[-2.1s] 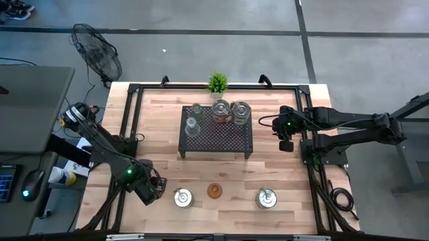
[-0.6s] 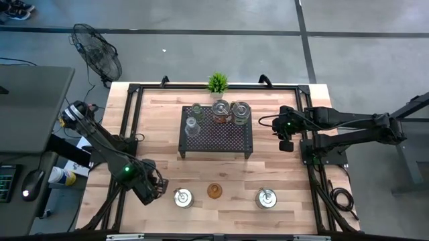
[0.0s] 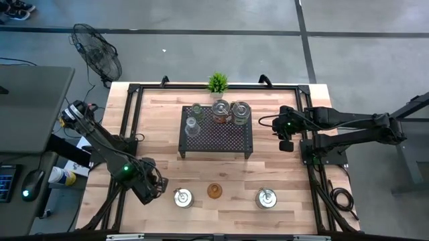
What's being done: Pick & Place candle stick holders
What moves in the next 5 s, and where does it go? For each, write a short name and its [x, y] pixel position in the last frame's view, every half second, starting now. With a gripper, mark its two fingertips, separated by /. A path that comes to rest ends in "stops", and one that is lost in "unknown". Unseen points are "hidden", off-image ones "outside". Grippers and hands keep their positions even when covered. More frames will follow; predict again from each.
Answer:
robot's left gripper: [153, 184]/[153, 184] [152, 184]/[152, 184] [150, 183]/[154, 184] [149, 185]/[154, 186] [152, 187]/[153, 187] [152, 186]/[153, 186] [156, 180]/[157, 181] [176, 163]/[176, 164] [195, 148]/[195, 148] [204, 129]/[205, 129] [204, 121]/[204, 122]

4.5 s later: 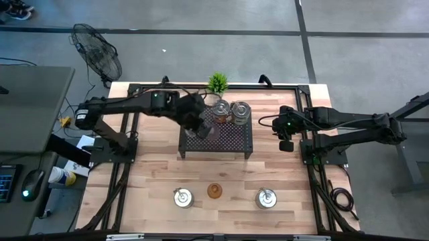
pink glass candle holder: [211, 132] [213, 127] [214, 123] [214, 123] [212, 126] [209, 128] stops
robot's left gripper: [205, 128]/[205, 128] [203, 122]/[204, 122] [207, 118]/[207, 118] [208, 118]/[208, 118] [209, 120]/[209, 121] [206, 124]/[207, 124] [205, 119]/[206, 120] stops

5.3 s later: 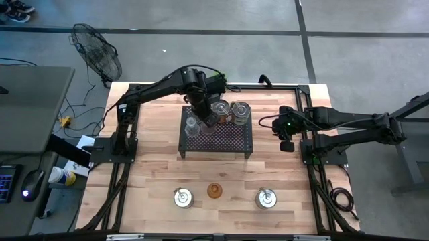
robot's left gripper: [205, 119]/[206, 120] [203, 125]/[203, 125] [202, 123]/[203, 124] [202, 122]/[204, 124] [205, 118]/[207, 120] [205, 110]/[207, 113] [184, 110]/[186, 113] [162, 123]/[164, 125] [172, 130]/[173, 133] [175, 129]/[176, 132] [174, 127]/[176, 130]
robot's right gripper: [273, 134]/[273, 130] [273, 134]/[273, 130] [273, 134]/[273, 130] [273, 134]/[273, 130] [273, 134]/[273, 130] [273, 134]/[273, 130] [275, 131]/[275, 126] [279, 124]/[279, 119] [278, 123]/[278, 119] [276, 122]/[277, 117] [275, 121]/[276, 116]

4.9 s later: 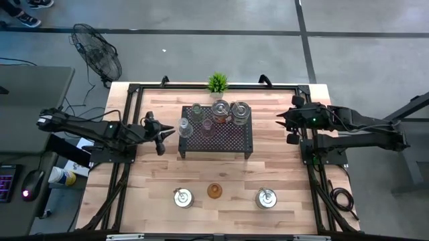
robot's left gripper: [174, 127]/[175, 130] [177, 128]/[179, 131] [181, 129]/[182, 132] [184, 129]/[185, 132] [184, 129]/[185, 131] [181, 131]/[182, 134] [178, 130]/[179, 133] [178, 140]/[179, 143] [180, 143]/[181, 146] [180, 145]/[181, 148] [172, 140]/[172, 143]
robot's right gripper: [275, 121]/[276, 116] [275, 121]/[276, 116] [275, 121]/[276, 116] [275, 121]/[276, 117] [275, 121]/[276, 117] [278, 124]/[278, 119] [277, 128]/[277, 123] [279, 124]/[279, 120] [280, 125]/[280, 121] [278, 136]/[278, 132] [276, 152]/[275, 148]

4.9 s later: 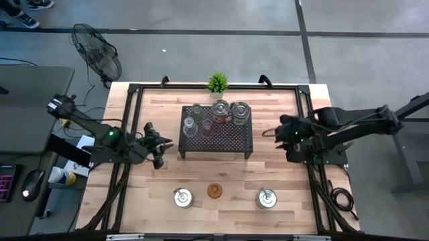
robot's left gripper: [173, 140]/[174, 144] [169, 142]/[170, 146] [169, 147]/[169, 150] [169, 154]/[168, 157] [168, 157]/[167, 160] stops
robot's right gripper: [275, 147]/[275, 143] [279, 166]/[278, 161] [277, 178]/[275, 170] [268, 189]/[266, 181] [270, 197]/[268, 190] [272, 198]/[270, 191] [269, 192]/[268, 184] [268, 191]/[267, 184] [268, 189]/[267, 185] stops

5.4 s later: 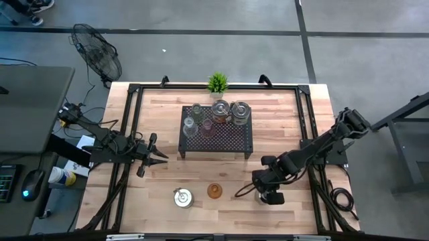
silver metal candle holder: [265, 195] [264, 193] [251, 169] [239, 148] [229, 139] [223, 132] stops
robot's right gripper: [266, 186]/[266, 186] [266, 183]/[266, 183] [255, 159]/[255, 159] [245, 137]/[245, 137] [230, 128]/[230, 128] [225, 121]/[225, 121] stops

